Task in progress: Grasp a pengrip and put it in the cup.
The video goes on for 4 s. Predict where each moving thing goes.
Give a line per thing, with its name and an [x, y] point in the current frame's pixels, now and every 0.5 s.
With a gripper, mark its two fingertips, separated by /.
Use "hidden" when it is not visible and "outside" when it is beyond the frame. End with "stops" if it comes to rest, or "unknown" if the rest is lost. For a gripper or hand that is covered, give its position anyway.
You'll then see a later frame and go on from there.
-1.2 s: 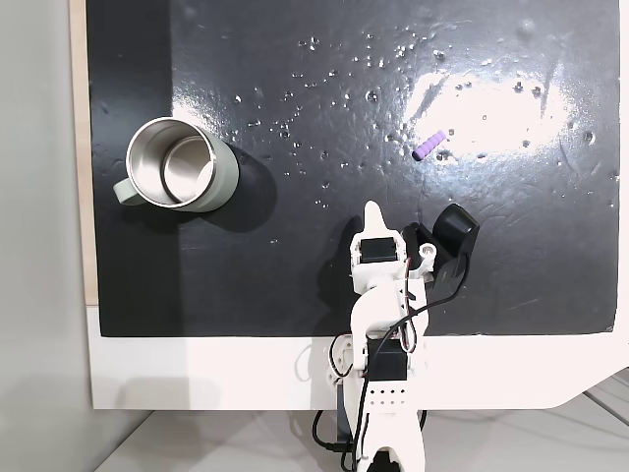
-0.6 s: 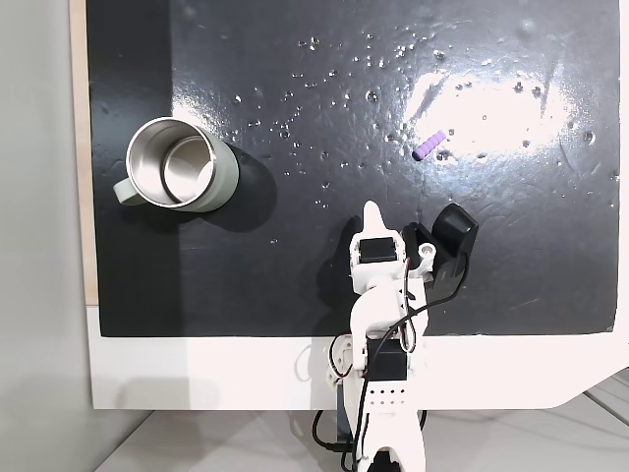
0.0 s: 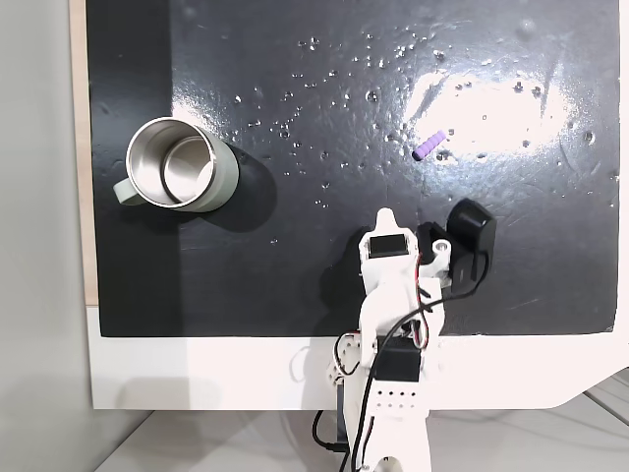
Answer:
purple pengrip: [429, 146] [429, 146] [429, 146] hidden hidden hidden [220, 145] [186, 140] hidden
gripper: [394, 212]/[394, 212] [414, 186]/[414, 186] [418, 170]/[413, 150] [435, 162]/[426, 134] [437, 159]/[433, 146] [420, 155]/[420, 153] [274, 151]/[273, 150] [186, 143]/[185, 142] [162, 152]/[153, 143]

